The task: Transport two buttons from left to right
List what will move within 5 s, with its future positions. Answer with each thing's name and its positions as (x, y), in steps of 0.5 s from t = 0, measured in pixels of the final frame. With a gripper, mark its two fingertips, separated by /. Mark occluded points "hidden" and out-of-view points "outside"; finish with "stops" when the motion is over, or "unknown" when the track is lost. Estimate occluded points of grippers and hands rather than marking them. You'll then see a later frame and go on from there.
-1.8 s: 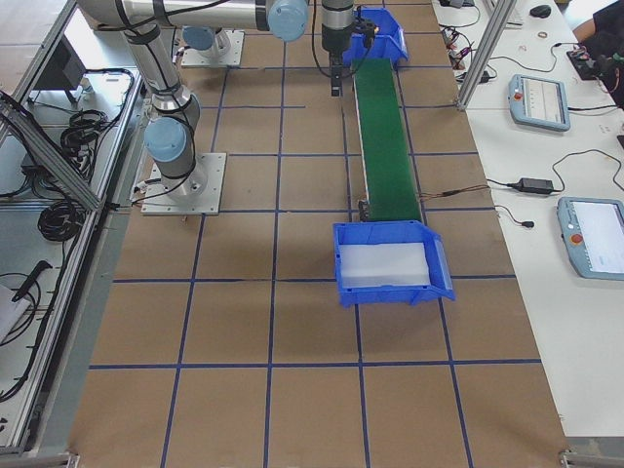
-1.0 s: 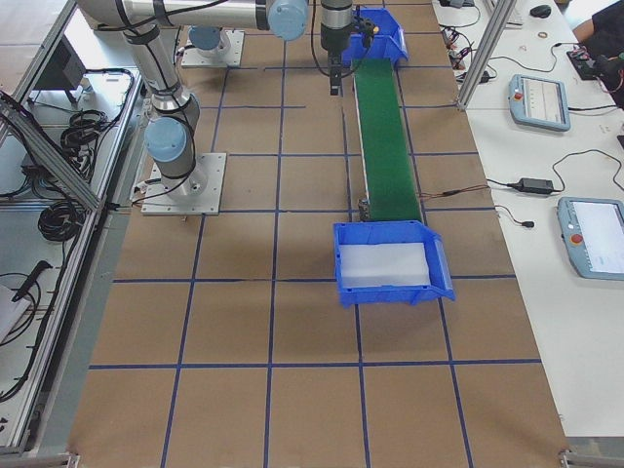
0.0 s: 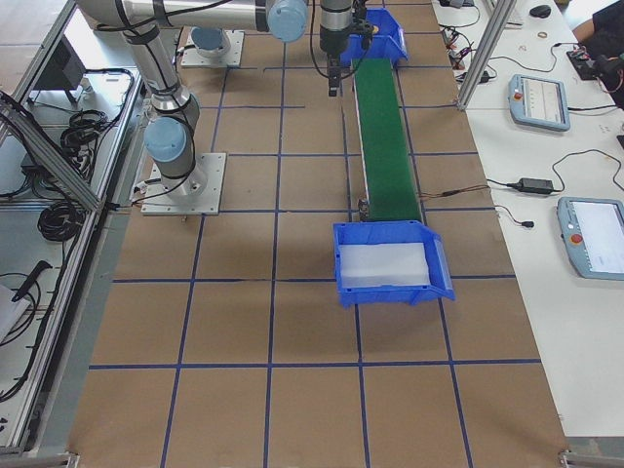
robot's left gripper: (354, 23)/(357, 33) (353, 29)/(355, 39) (352, 31)/(354, 39) (353, 31)/(355, 35) (355, 20)/(356, 23) (368, 10)/(369, 14) (378, 37)/(379, 41) (377, 50)/(377, 55) (373, 54)/(374, 60) (378, 41)/(380, 53) (385, 17)/(389, 29)
robot's right gripper: (331, 78)/(333, 96) (334, 76)/(335, 94) (338, 64)/(337, 84) stops

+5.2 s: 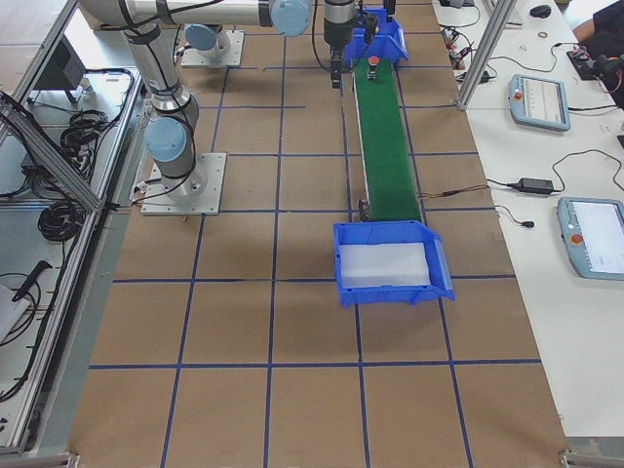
red push button: (372, 68) (373, 70) (373, 72) (374, 74) (374, 77) (375, 79) (375, 82) (376, 84) (376, 86) stops
robot's left gripper: (386, 9)/(388, 21) (375, 13)/(377, 26) (368, 24)/(372, 35) (369, 28)/(372, 36) (370, 30)/(372, 36) (371, 29)/(374, 36) (373, 28)/(375, 33) (372, 16)/(374, 21) (370, 22)/(372, 27) (370, 48)/(372, 53) (371, 51)/(372, 57)

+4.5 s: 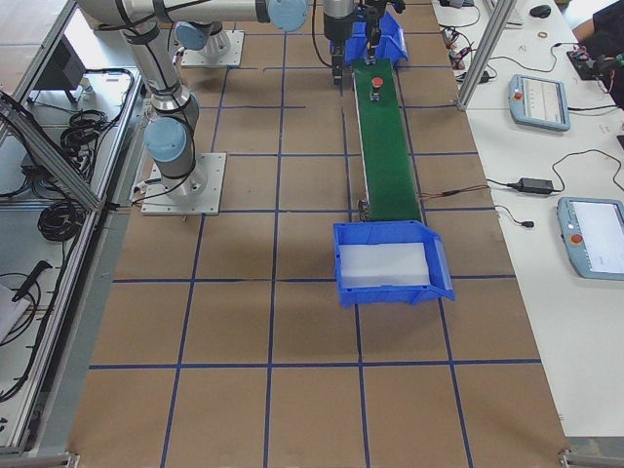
red push button: (376, 89) (377, 91) (377, 94) (378, 96) (378, 99) (378, 102) (379, 105) (379, 107) (380, 110) (380, 113) (380, 115)
yellow push button: (371, 56) (372, 58) (372, 60) (372, 61) (372, 63) (372, 66) (372, 68) (372, 70) (373, 73) stops
robot's left gripper: (370, 48)/(372, 53) (371, 51)/(372, 57) (372, 50)/(373, 56) (371, 46)/(372, 57) (370, 28)/(372, 40) outside outside outside outside stops

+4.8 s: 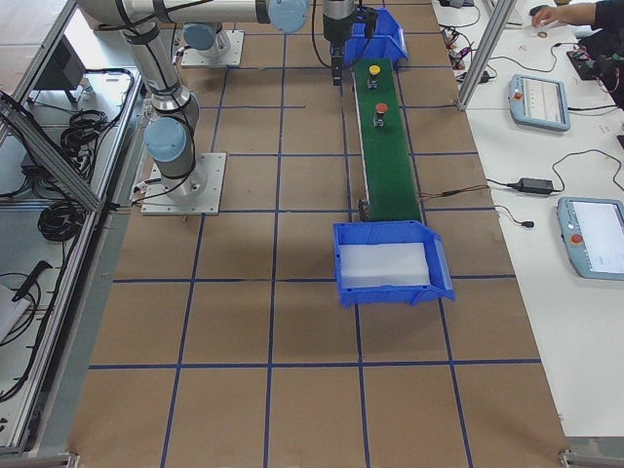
red push button: (380, 114) (381, 117) (381, 120) (381, 122) (382, 125) (382, 128) (383, 132) (384, 135) (384, 139) (385, 142) (385, 145)
yellow push button: (373, 76) (374, 78) (374, 81) (375, 83) (375, 86) (376, 88) (376, 91) (376, 94) (377, 97) (377, 100) (378, 102)
robot's right gripper: (338, 65)/(337, 85) (338, 65)/(337, 85) (338, 65)/(337, 85) (338, 66)/(336, 85) (337, 67)/(336, 86) (337, 67)/(335, 86) (337, 67)/(335, 87) (329, 70)/(328, 89) (336, 75)/(336, 95) (347, 89)/(355, 108) (365, 120)/(387, 138)

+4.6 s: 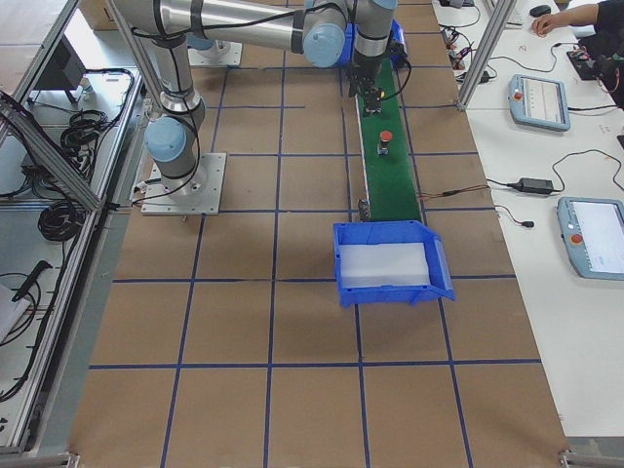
robot's right gripper: (352, 95)/(364, 114) (371, 130)/(396, 146) (377, 159)/(407, 167) (368, 169)/(397, 172) (376, 180)/(404, 178) (375, 184)/(403, 183) stops

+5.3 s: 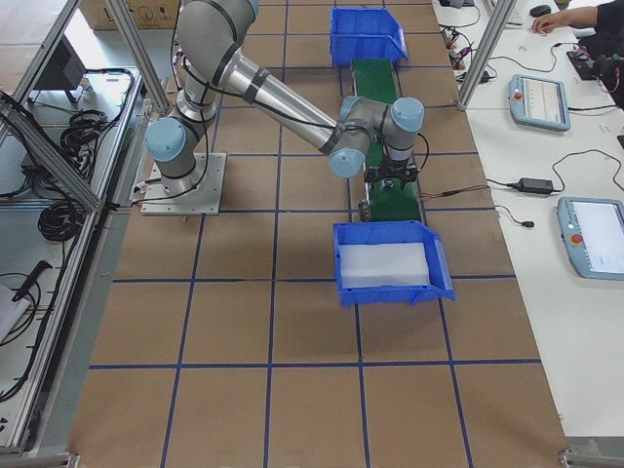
red push button: (389, 178) (390, 181) (390, 184) (395, 186) (400, 187) (398, 226) (395, 271) (394, 273) stops
robot's right gripper: (374, 187)/(401, 187) (374, 186)/(402, 186) (375, 186)/(402, 185) (381, 188)/(396, 188) (393, 189)/(405, 189) (396, 236)/(409, 235) (387, 276)/(399, 275) (378, 278)/(397, 276) (368, 241)/(401, 240) (370, 183)/(400, 182) (369, 170)/(397, 171)

